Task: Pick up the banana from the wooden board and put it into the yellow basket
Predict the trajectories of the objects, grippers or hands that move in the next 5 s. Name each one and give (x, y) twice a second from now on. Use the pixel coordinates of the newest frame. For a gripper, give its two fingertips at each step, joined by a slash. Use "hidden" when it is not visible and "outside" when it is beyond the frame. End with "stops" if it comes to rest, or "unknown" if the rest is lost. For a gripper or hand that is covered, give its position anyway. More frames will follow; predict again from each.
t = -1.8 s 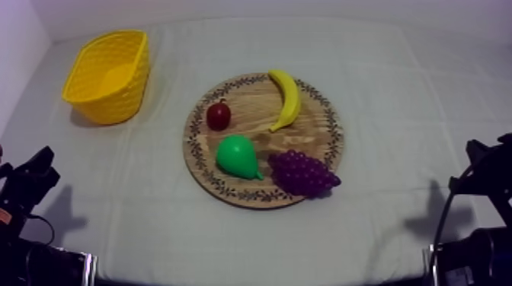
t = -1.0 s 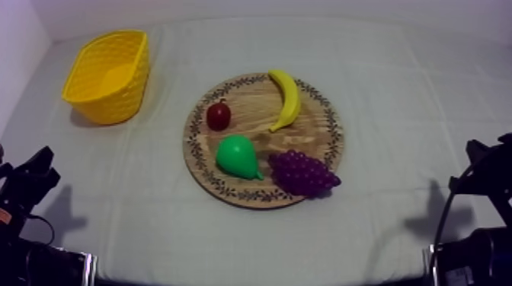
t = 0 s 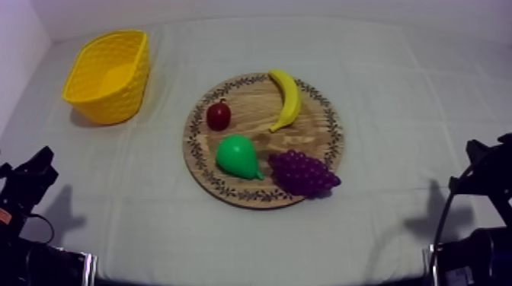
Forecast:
robot's left gripper: (50, 152)/(50, 152) (49, 151)/(49, 151) (33, 101)/(33, 101) (67, 10)/(67, 10) outside (237, 0)/(237, 0) (256, 49)/(256, 49) (250, 75)/(275, 75) (246, 80)/(290, 78) (261, 81)/(301, 83) (274, 91)/(310, 95)

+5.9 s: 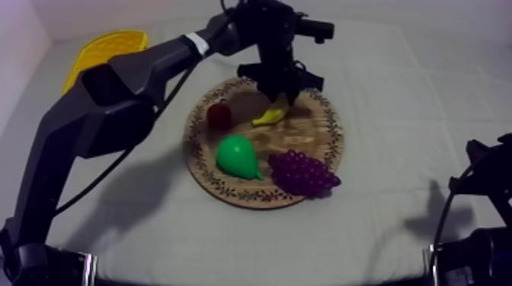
yellow banana: (278, 102) (267, 74) (173, 22) (106, 51) (102, 74) (109, 80) (110, 86) stops
robot's left gripper: (273, 101)/(291, 105) (275, 64)/(293, 69) (165, 12)/(183, 12) (93, 56)/(108, 53) (103, 69)/(117, 67) (104, 73)/(122, 69) (115, 55)/(117, 55) (81, 94)/(81, 94) (51, 142)/(51, 142) (58, 158)/(58, 158) (59, 158)/(59, 158)

